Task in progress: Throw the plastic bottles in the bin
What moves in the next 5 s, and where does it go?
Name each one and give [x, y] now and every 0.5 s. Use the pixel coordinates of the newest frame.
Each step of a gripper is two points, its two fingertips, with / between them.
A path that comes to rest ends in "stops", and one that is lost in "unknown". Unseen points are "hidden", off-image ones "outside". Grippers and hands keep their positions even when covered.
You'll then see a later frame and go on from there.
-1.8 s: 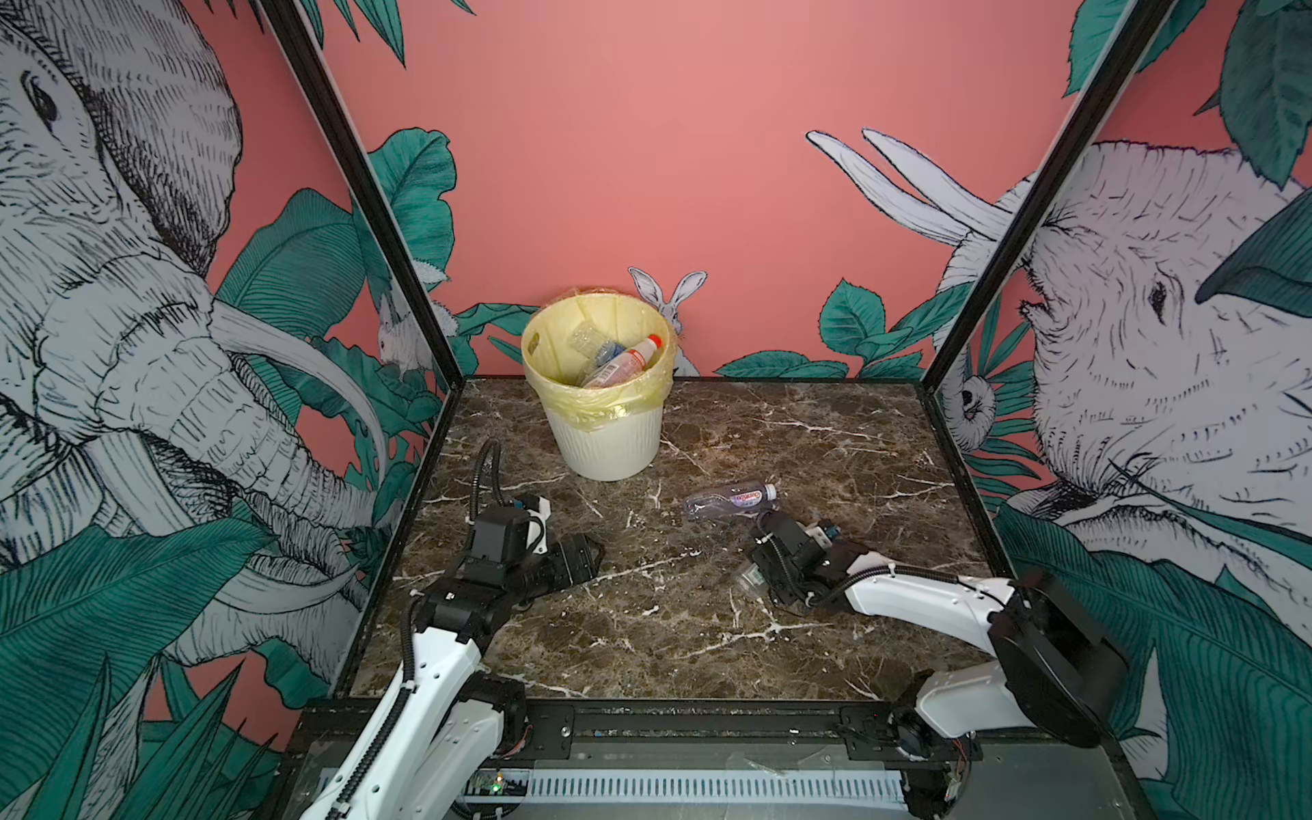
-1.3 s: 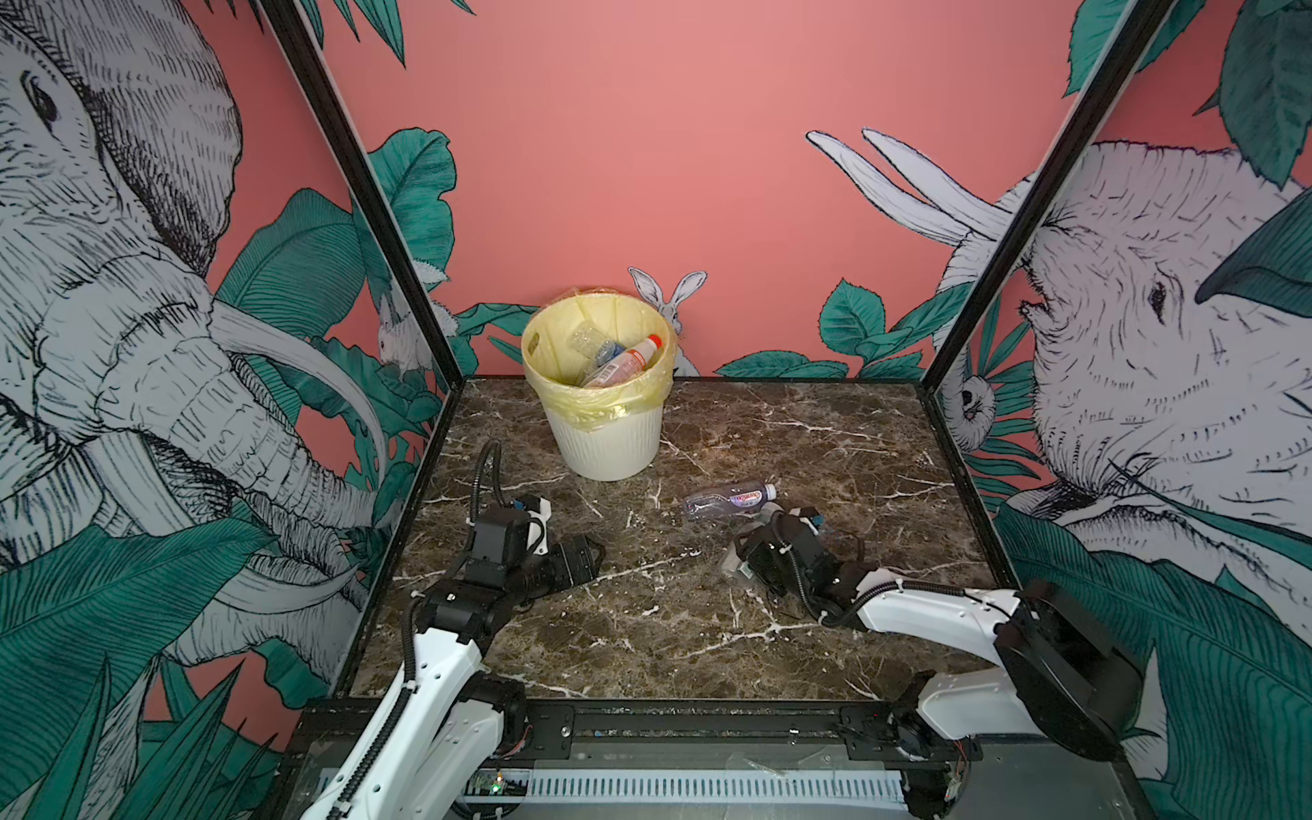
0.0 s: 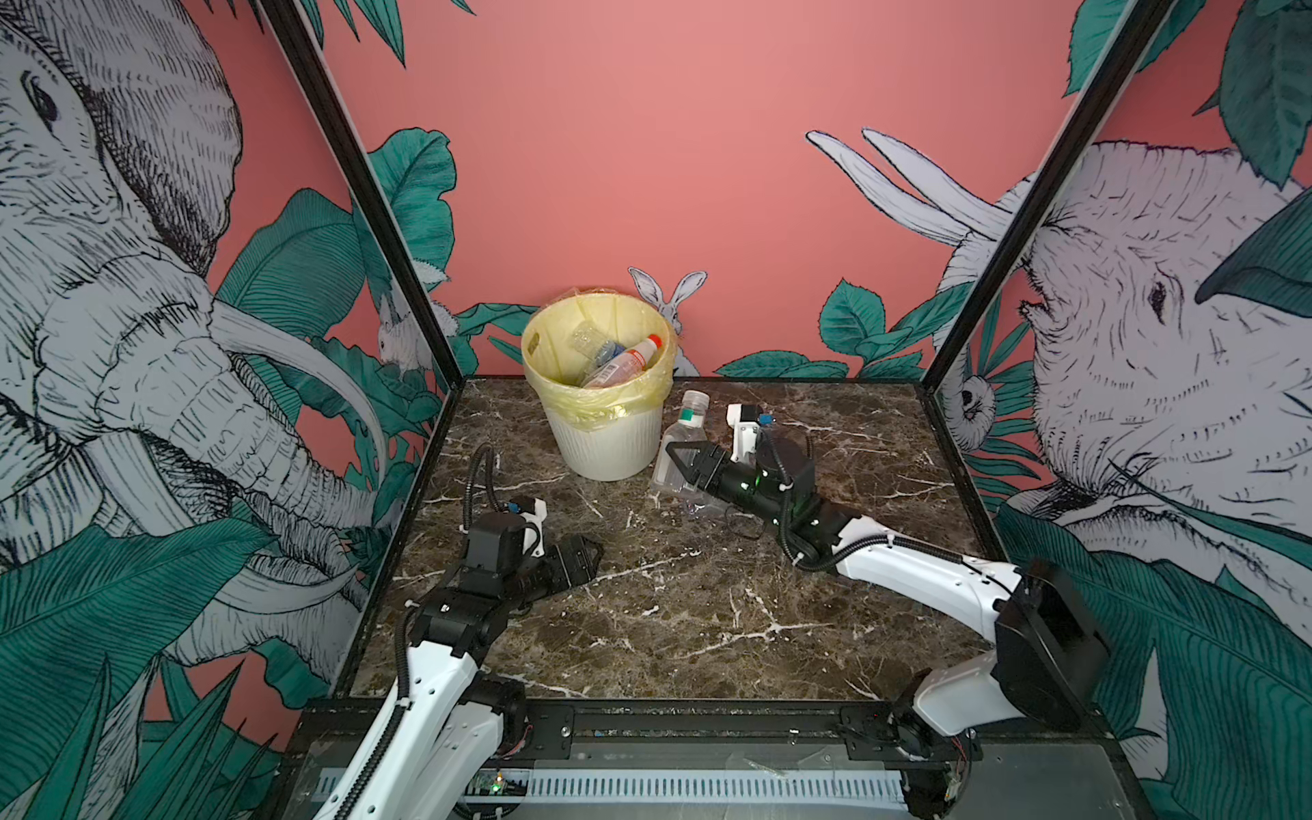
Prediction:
clear bottle with green label: [681, 443] [689, 449] [679, 408] [603, 339] [593, 343] [589, 352] stops
robot's left gripper: [558, 565]/[600, 548] [556, 569]/[599, 552] [556, 573]/[598, 555] [557, 577]/[598, 558] [558, 575]/[598, 555] [560, 577]/[599, 555] [584, 563]/[627, 548] [635, 507]/[681, 519] [694, 476]/[731, 508] [711, 480]/[741, 516] [709, 484]/[736, 520]
robot's right gripper: [667, 449]/[679, 457] [674, 457]/[687, 464] [676, 436]/[688, 444] [591, 295]/[629, 316] [640, 349]/[679, 363] [718, 454]/[759, 466] [772, 506]/[815, 520] [809, 545]/[853, 562] [822, 555]/[866, 572] stops

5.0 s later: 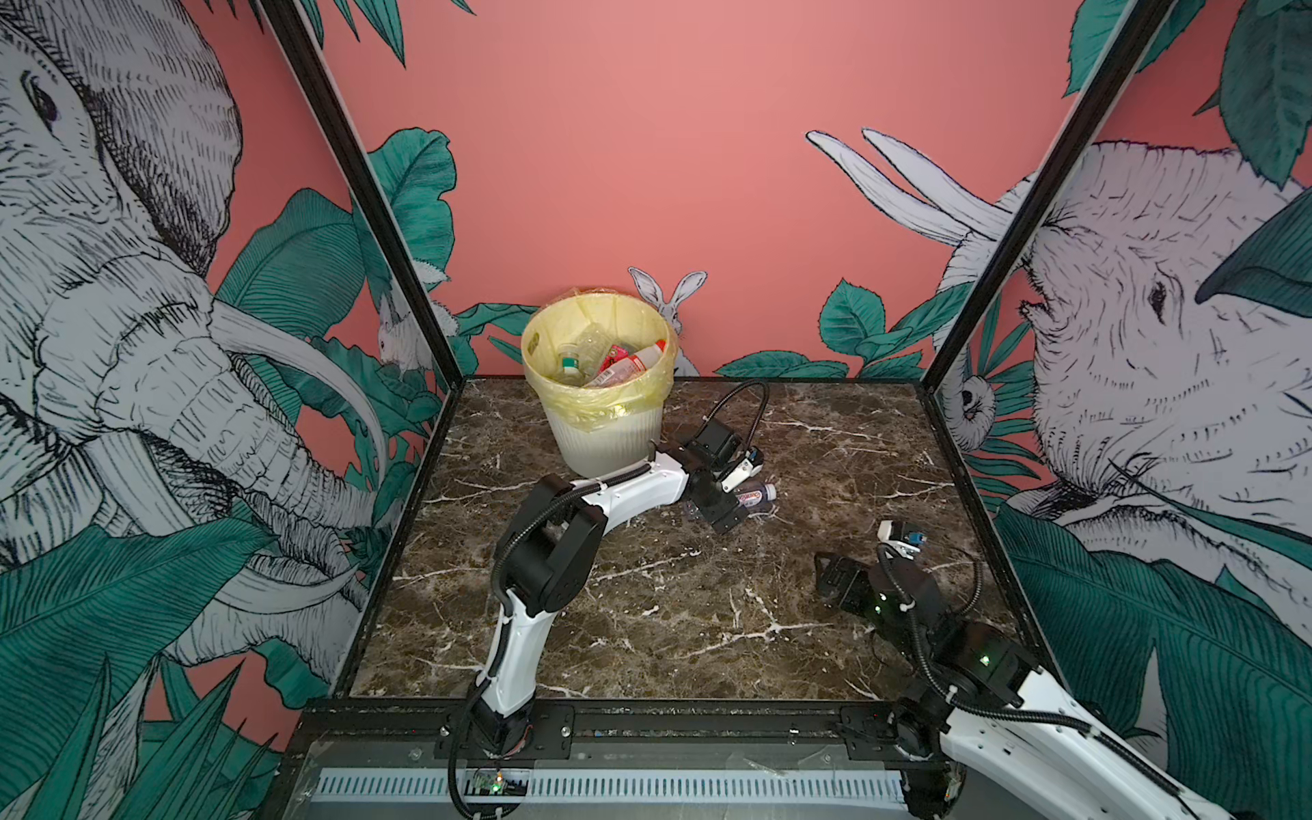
clear bottle with purple label: [730, 500] [732, 502] [730, 504] [729, 499] [730, 492] [713, 494] [670, 493] [593, 511] [548, 492] [579, 361] [584, 362]
robot's left gripper: [709, 484]/[736, 520] [710, 488]/[735, 522] [715, 498]/[732, 519] [720, 497]/[737, 511] [723, 497]/[742, 508] [707, 498]/[728, 507] [657, 503]/[681, 508] [581, 532]/[607, 531] [536, 526]/[565, 522] [566, 365]/[601, 361] [576, 331]/[625, 317]
robot's right gripper: [818, 555]/[863, 573] [830, 551]/[873, 573] [830, 550]/[874, 572] [831, 550]/[873, 572] [831, 557]/[873, 580] [823, 556]/[866, 579] [811, 554]/[852, 577] [802, 551]/[842, 574] [795, 550]/[834, 572] [796, 545]/[835, 567] [811, 539]/[848, 563]

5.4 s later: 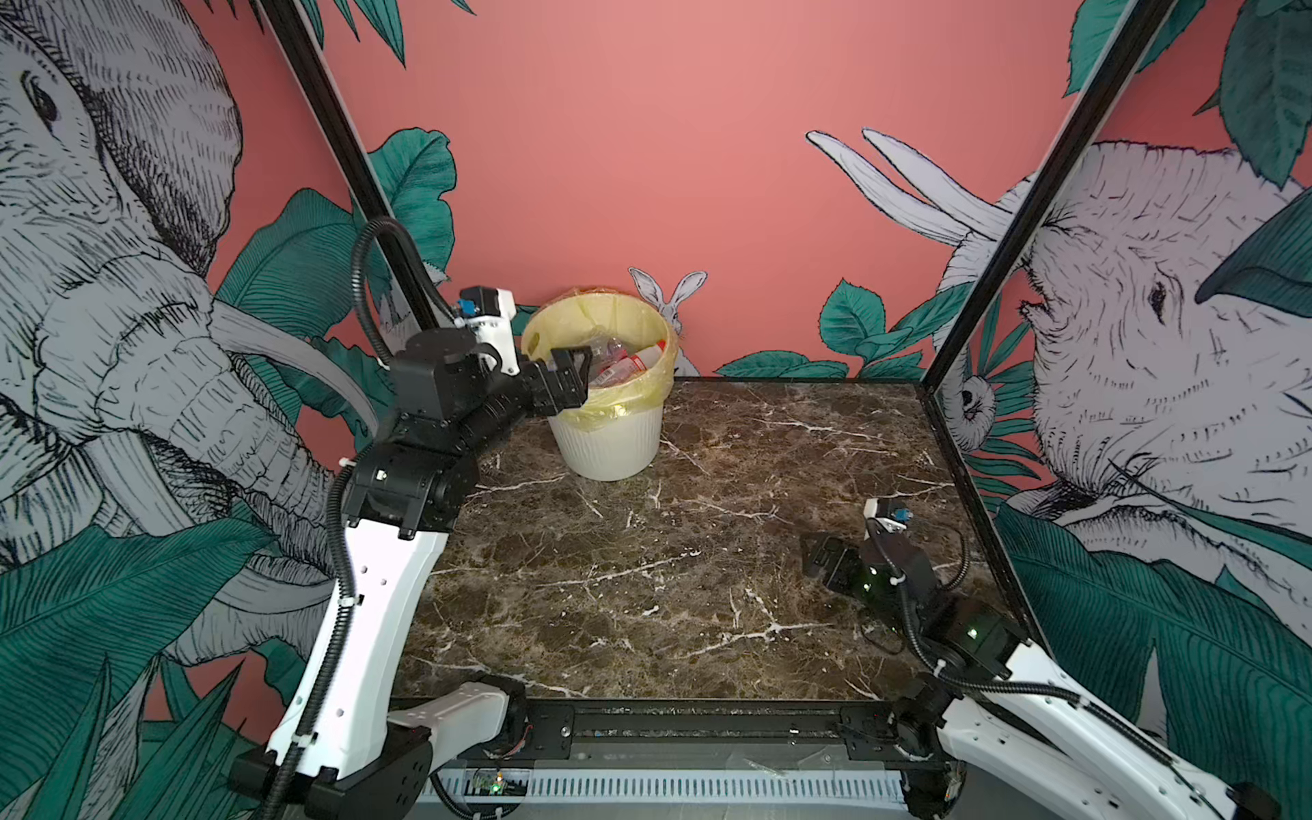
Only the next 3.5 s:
robot's left gripper: [530, 360]/[587, 351] [521, 471]/[576, 468] [516, 486]/[569, 487] [498, 498]/[550, 499] [500, 488]/[549, 490] stops
robot's right gripper: [802, 536]/[847, 553] [791, 520]/[845, 520] [821, 510]/[879, 508] [852, 506]/[911, 511] [870, 496]/[924, 507] [877, 496]/[930, 510] [871, 496]/[922, 509] [855, 484]/[905, 491]

